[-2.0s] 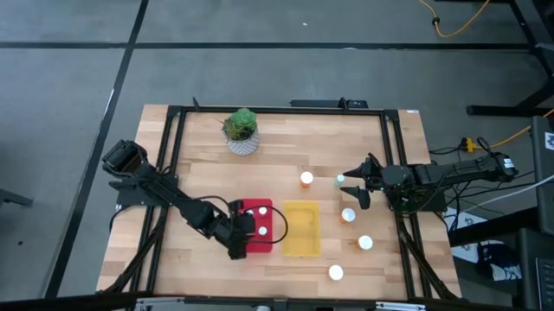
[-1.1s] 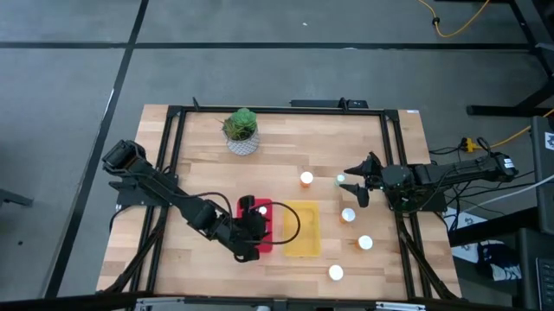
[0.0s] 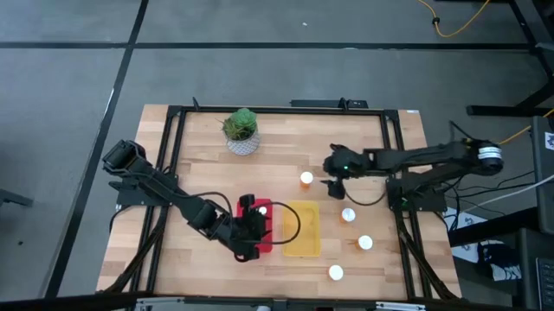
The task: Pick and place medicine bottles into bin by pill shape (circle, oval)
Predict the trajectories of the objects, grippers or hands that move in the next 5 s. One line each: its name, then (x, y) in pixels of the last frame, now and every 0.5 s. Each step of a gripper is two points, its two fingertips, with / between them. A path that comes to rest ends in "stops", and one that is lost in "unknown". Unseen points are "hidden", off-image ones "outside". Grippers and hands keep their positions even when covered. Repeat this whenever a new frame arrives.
orange pill bottle with white cap: (306, 180) (306, 180) (305, 178) (305, 176) (306, 208) (303, 211) (299, 215) stops
robot's right gripper: (321, 182)/(324, 166) (309, 186)/(309, 170) (303, 185)/(304, 170) (302, 181)/(304, 171) (306, 214)/(304, 203) (300, 220)/(300, 209) (297, 222)/(297, 211) (297, 224)/(297, 209) (305, 213)/(306, 198) (347, 220)/(351, 205) (361, 224)/(368, 212)

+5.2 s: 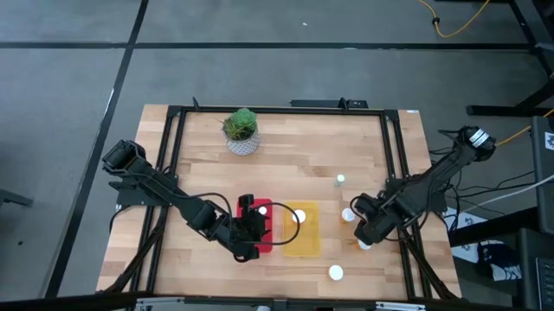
orange pill bottle with white cap: (347, 216) (347, 216) (347, 216) (347, 216) (331, 223) hidden hidden hidden hidden hidden hidden
robot's right gripper: (359, 226)/(366, 214) (354, 225)/(360, 212) (344, 222)/(349, 209) (343, 221)/(347, 209) (332, 229)/(333, 216) (312, 239)/(310, 226) (307, 234)/(306, 221) (306, 230)/(306, 218) stops

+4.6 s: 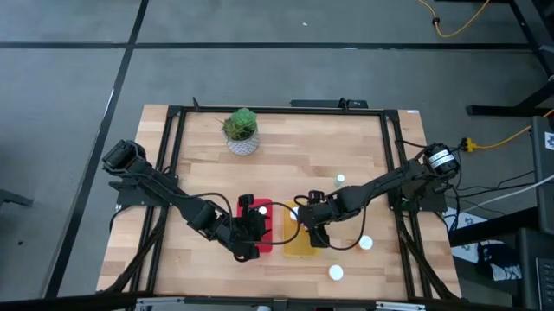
robot's right gripper: (306, 232)/(306, 217) (304, 233)/(305, 217) (319, 232)/(319, 215) (347, 234)/(352, 217) (375, 258)/(385, 244) (372, 263)/(382, 250) (378, 251)/(391, 240) (387, 250)/(398, 237) (382, 250)/(388, 236) (375, 252)/(378, 237) (367, 249)/(368, 233)

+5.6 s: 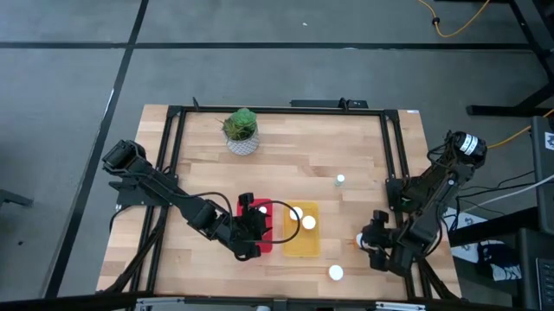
orange pill bottle with white cap: (362, 241) (342, 242) (323, 243) (310, 242) stops
robot's right gripper: (361, 248)/(362, 233) (358, 246)/(359, 234) (328, 243)/(328, 229) (308, 251)/(306, 237) (309, 250)/(307, 238) (308, 250)/(306, 236) (307, 251)/(306, 237) (307, 251)/(305, 237) (305, 253)/(303, 238) (307, 252)/(305, 233) (313, 248)/(311, 228)

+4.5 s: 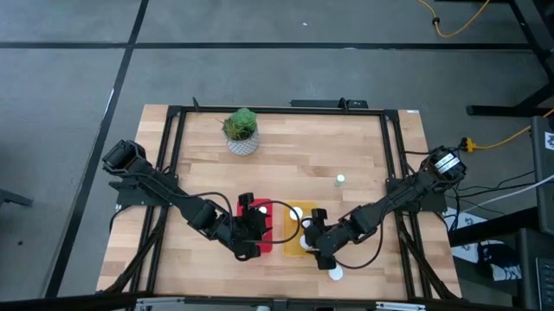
orange pill bottle with white cap: (335, 272) (335, 272) (335, 272) (335, 272) (335, 272) (334, 271) (329, 269) (316, 263) (303, 257) (295, 240) (292, 232)
robot's right gripper: (307, 252)/(305, 233) (313, 248)/(311, 228) (349, 253)/(354, 234) (355, 282)/(357, 263) (342, 283)/(338, 263) (334, 280)/(330, 261) (333, 279)/(330, 264) (330, 285)/(326, 272) (302, 265)/(299, 251) (292, 246)/(289, 233) (290, 240)/(289, 227)

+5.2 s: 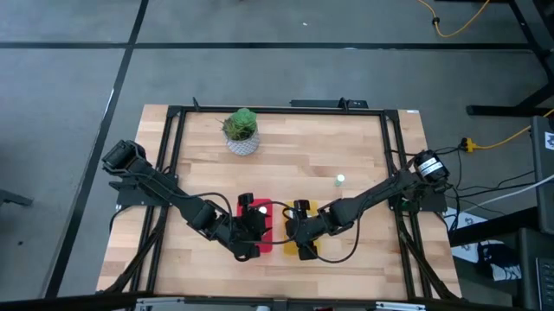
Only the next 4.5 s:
robot's right gripper: (291, 239)/(289, 227) (291, 240)/(290, 226) (291, 240)/(290, 226) (291, 242)/(290, 224) (292, 241)/(292, 222) (314, 222)/(319, 205) (341, 196)/(352, 181) (354, 197)/(366, 186) (341, 208)/(350, 197) (340, 211)/(349, 199)

